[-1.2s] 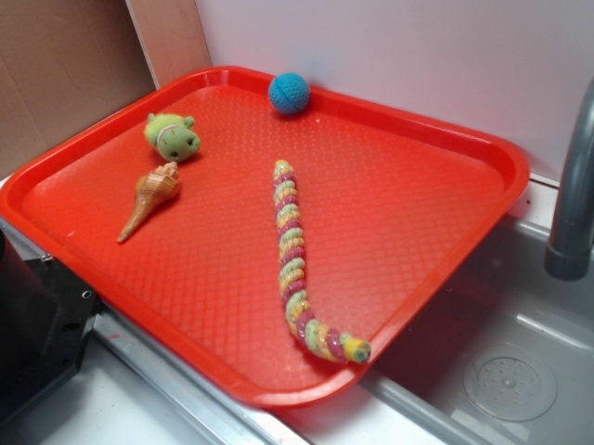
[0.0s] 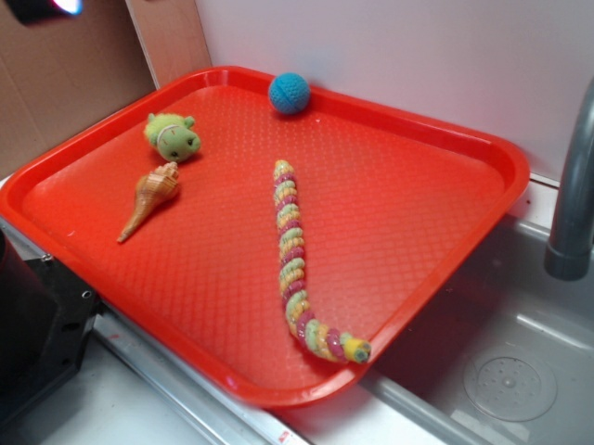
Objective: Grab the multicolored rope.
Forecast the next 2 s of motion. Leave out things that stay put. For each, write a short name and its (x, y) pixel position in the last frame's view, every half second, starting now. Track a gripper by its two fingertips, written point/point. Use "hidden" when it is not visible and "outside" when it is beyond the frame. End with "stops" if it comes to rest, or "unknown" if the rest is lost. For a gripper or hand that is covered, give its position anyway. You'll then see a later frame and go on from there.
multicolored twisted rope: (297, 272) (297, 272) (297, 272) (296, 272) (281, 261)
robot's right gripper: (75, 20)/outside (197, 124)/(285, 103) (252, 219)/(331, 203) (270, 249)/(329, 238) (271, 238)/(304, 234)

